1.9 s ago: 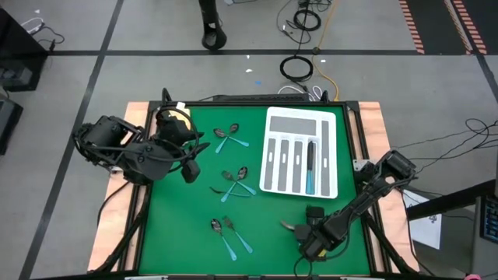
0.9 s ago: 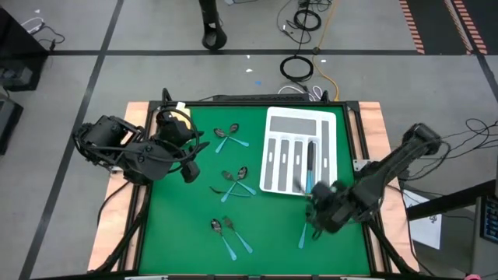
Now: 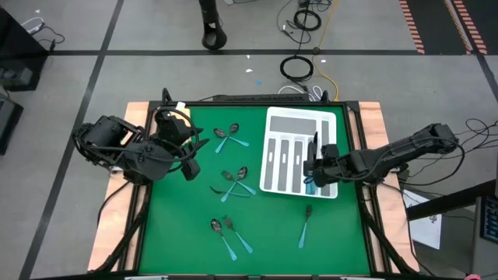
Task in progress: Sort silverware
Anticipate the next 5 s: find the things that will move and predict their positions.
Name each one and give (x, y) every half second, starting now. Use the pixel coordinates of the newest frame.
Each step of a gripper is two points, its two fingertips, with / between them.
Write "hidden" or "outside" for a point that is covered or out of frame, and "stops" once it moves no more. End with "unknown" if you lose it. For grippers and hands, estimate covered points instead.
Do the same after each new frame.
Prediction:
robot's left gripper: (204, 131)/(209, 140) (203, 131)/(209, 140) (203, 130)/(209, 139) (206, 117)/(212, 125) (218, 101)/(222, 107) (206, 103)/(212, 105) (208, 121)/(213, 123) (217, 132)/(222, 133) (224, 132)/(227, 133) (220, 125)/(224, 126) (225, 120)/(230, 121)
robot's right gripper: (312, 164)/(312, 164) (309, 166)/(310, 166) (307, 168)/(314, 167) (305, 148)/(311, 143) (327, 133)/(332, 126) (335, 124)/(340, 118) (336, 120)/(342, 114) stops

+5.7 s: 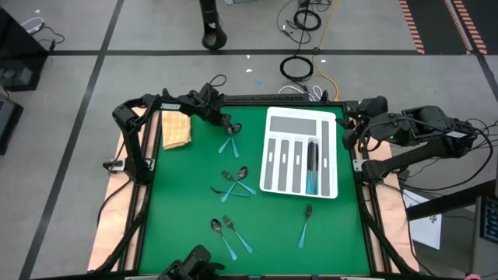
blue-handled spoon: (233, 140) (235, 131) (250, 123) (270, 143) (277, 151) (284, 160) (285, 164) stops
robot's left gripper: (230, 125)/(231, 125) (231, 115)/(231, 115) (249, 103)/(249, 103) (276, 125)/(276, 125) (286, 138)/(286, 138) (289, 147)/(289, 147) (289, 143)/(290, 146) (285, 136)/(287, 140) (257, 149)/(259, 153) (241, 156)/(242, 159) (242, 158)/(242, 162)

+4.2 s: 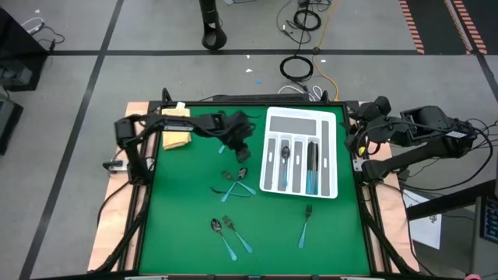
blue-handled spoon: (235, 184) (235, 184) (235, 184) (235, 184) (235, 184) (236, 180) (251, 162) (274, 145) (281, 156) (284, 164) (284, 165)
robot's left gripper: (248, 150)/(250, 153) (241, 156)/(242, 159) (242, 159)/(242, 162) (243, 166)/(243, 169) (244, 172)/(243, 174) (245, 171)/(245, 171) (255, 144)/(255, 144) (277, 130)/(277, 130) (285, 145)/(285, 145) (286, 145)/(287, 147) (286, 139)/(287, 142)

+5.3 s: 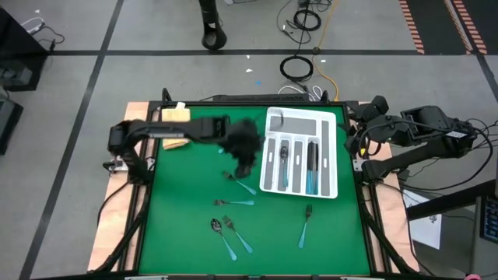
blue-handled spoon: (223, 238) (223, 238) (223, 238) (223, 238) (224, 239) (225, 236) (245, 189) (273, 156) (281, 156) (283, 162) (286, 169)
robot's left gripper: (257, 161)/(257, 167) (229, 191)/(233, 194) (203, 217)/(207, 218) (205, 216)/(209, 218) (215, 224)/(219, 225) (218, 223)/(218, 223) (233, 173)/(233, 173) (269, 133)/(269, 133) (286, 141)/(286, 141) (285, 145)/(287, 148) (289, 140)/(292, 144)
robot's right gripper: (338, 124)/(344, 116) (337, 130)/(342, 122) (335, 132)/(340, 124) (333, 132)/(338, 124) (332, 131)/(337, 124) (332, 131)/(337, 123) (332, 131)/(337, 123) (332, 131)/(337, 123) (333, 131)/(337, 123) (332, 133)/(336, 125) (329, 148)/(330, 139)

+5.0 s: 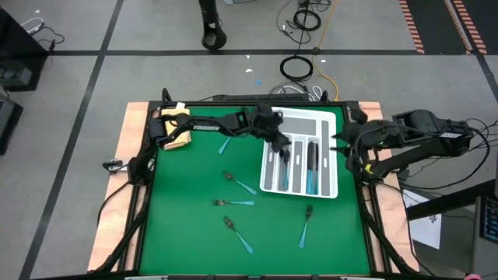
blue-handled fork: (305, 226) (305, 226) (305, 226) (283, 211) (266, 199) stops
robot's left gripper: (289, 140)/(292, 144) (284, 112)/(284, 118) (245, 120)/(247, 127) (243, 140)/(244, 148) (243, 139)/(244, 148) (241, 146)/(242, 155) (238, 140)/(241, 147) (236, 127)/(239, 132) (195, 99)/(197, 106) (180, 94)/(181, 101) (181, 95)/(181, 102)
robot's right gripper: (329, 148)/(330, 139) (313, 188)/(310, 180) (307, 210)/(304, 202) (306, 215)/(302, 208) (295, 224)/(293, 215) (283, 221)/(281, 213) (293, 228)/(298, 222) (279, 214)/(284, 214) (271, 213)/(276, 214) (270, 222)/(277, 222) (272, 219)/(278, 219)

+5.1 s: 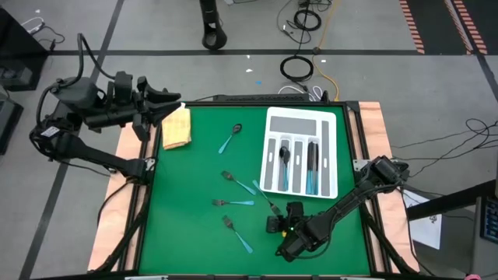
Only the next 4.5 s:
blue-handled fork: (266, 198) (266, 198) (266, 198) (266, 198) (266, 197) (268, 197) hidden hidden (275, 149) (276, 152)
robot's left gripper: (181, 95)/(181, 103) (181, 95)/(181, 103) (181, 95)/(181, 103) (181, 95)/(181, 103) (181, 95)/(181, 103) (180, 95)/(181, 103) (180, 95)/(181, 103) (170, 91)/(170, 100) (163, 82)/(164, 89) (156, 72)/(160, 79)
robot's right gripper: (272, 220)/(278, 220) (276, 215)/(282, 215) (275, 211)/(280, 212) (272, 214)/(278, 214) (275, 209)/(277, 209) (277, 212)/(277, 212) (287, 202)/(287, 202) (283, 155)/(283, 155) (287, 131)/(287, 131) (285, 134)/(285, 134)

